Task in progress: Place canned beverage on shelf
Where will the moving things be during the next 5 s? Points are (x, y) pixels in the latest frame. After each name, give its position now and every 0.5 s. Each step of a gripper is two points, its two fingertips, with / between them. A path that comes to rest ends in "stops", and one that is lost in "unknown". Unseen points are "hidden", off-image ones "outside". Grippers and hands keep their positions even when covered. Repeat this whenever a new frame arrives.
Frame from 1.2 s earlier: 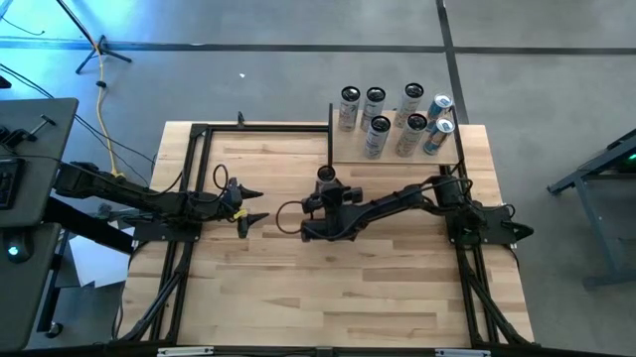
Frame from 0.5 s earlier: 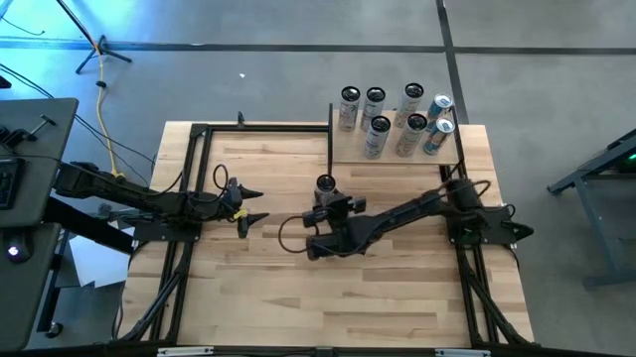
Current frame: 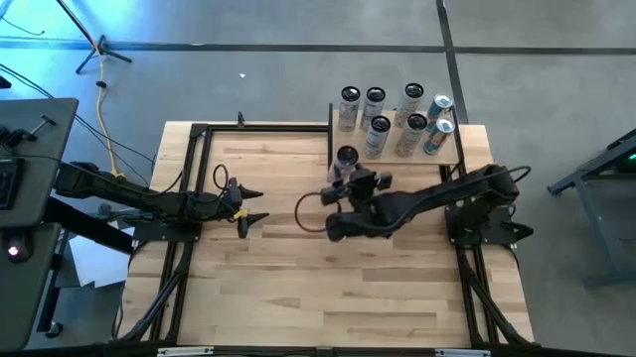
silver can with black top: (343, 167) (346, 150) (347, 137) stops
robot's right gripper: (337, 165)/(352, 162) (344, 142)/(359, 140) (341, 135)/(355, 133) (338, 134)/(357, 132) (339, 141)/(360, 138) (353, 198)/(375, 188) (369, 252)/(385, 230) (359, 255)/(371, 232) (349, 233)/(351, 207) (378, 212)/(379, 186) (392, 209)/(394, 185)

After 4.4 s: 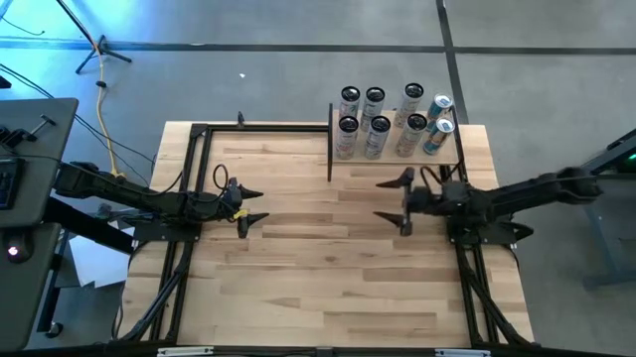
robot's left gripper: (264, 195)/(268, 213) (264, 195)/(268, 213) (264, 195)/(268, 213) (264, 195)/(268, 213) (264, 195)/(268, 213) (261, 192)/(265, 209) (252, 181)/(255, 199) stops
robot's right gripper: (372, 211)/(373, 186) (390, 210)/(392, 186) (395, 208)/(398, 185) stops

